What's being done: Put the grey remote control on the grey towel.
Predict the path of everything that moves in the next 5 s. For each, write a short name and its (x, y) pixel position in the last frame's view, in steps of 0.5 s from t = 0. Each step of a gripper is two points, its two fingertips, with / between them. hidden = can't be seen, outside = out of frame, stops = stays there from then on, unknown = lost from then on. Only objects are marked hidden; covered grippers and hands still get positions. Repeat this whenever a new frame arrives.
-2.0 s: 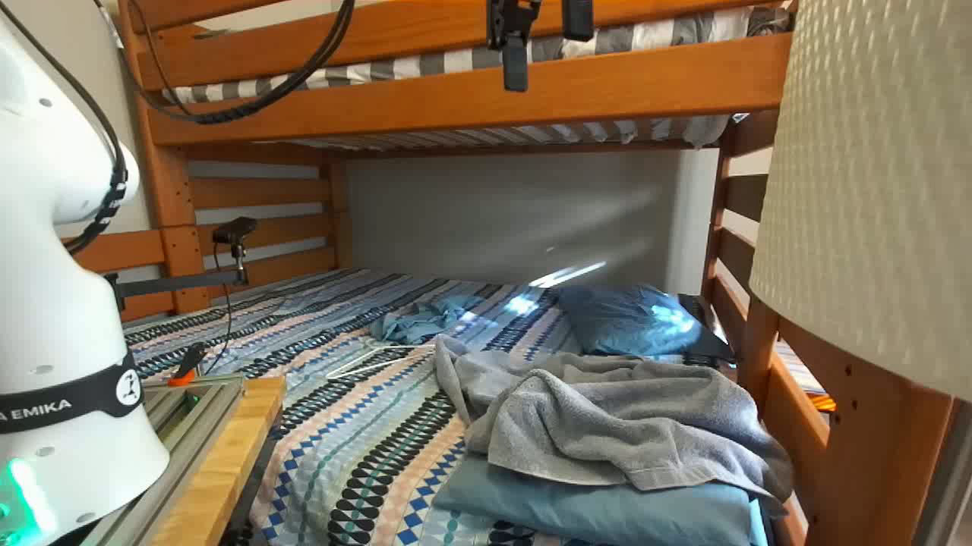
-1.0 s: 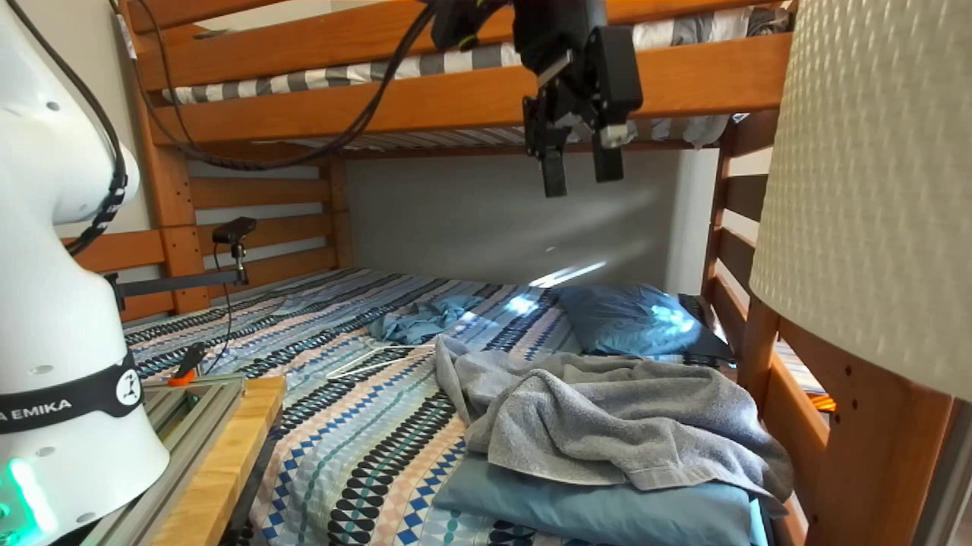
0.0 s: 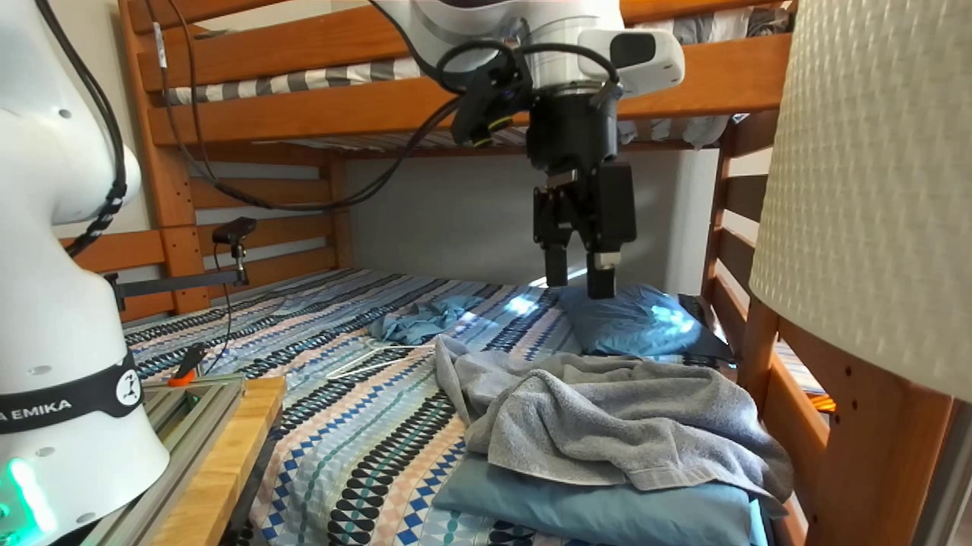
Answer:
dark grey remote control: hidden hidden hidden hidden hidden hidden hidden hidden hidden (658, 494) (634, 482)
gripper: (605, 298)/(563, 287) (605, 455)/(563, 413) outside/(625, 505) outside/(654, 544) outside outside outside outside outside (652, 536)/(644, 528) (641, 465)/(631, 458)

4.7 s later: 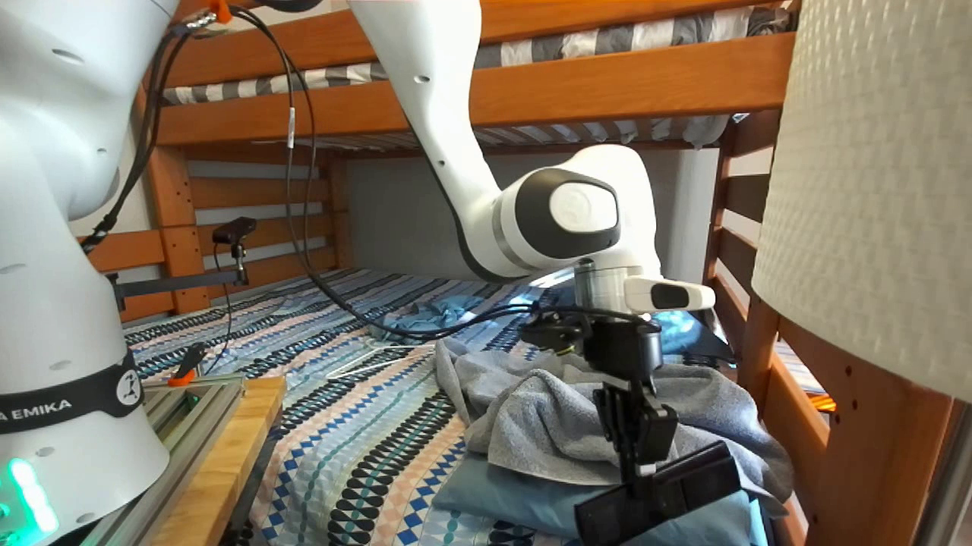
dark grey remote control: (658, 494) (613, 470) (568, 446) (551, 438) (554, 439) (560, 437) (566, 435) (559, 429) (552, 400) (549, 377) (562, 396)
gripper: (645, 497)/(637, 490) (628, 451)/(619, 444) (581, 438)/(572, 428) (554, 449)/(544, 438) (552, 453)/(544, 443) (575, 435)/(567, 425) (583, 432)/(575, 422) (576, 431)/(568, 422) (560, 389)/(553, 382) (551, 377)/(543, 370) (564, 407)/(557, 401)

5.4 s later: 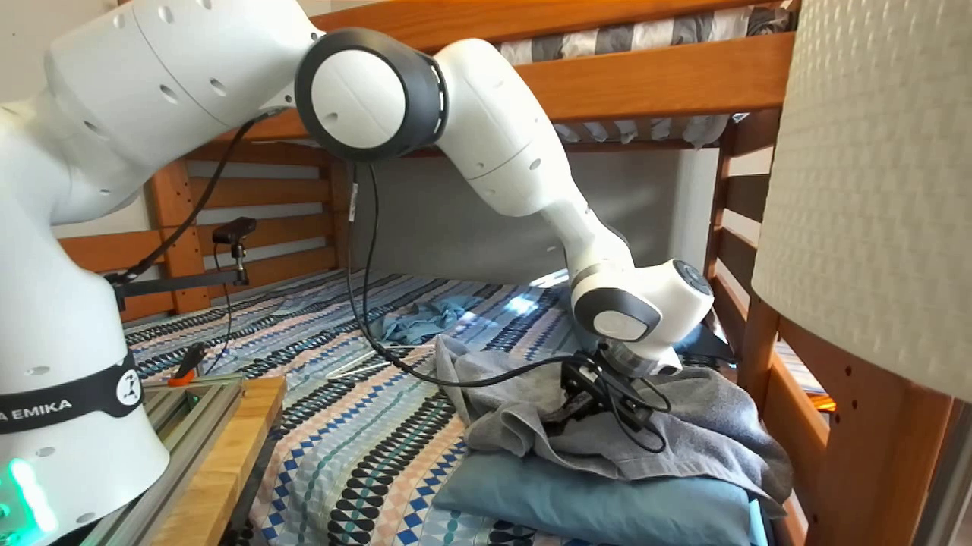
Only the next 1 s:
gripper: (578, 420)/(566, 409) (608, 432)/(571, 406) (637, 426)/(592, 400)

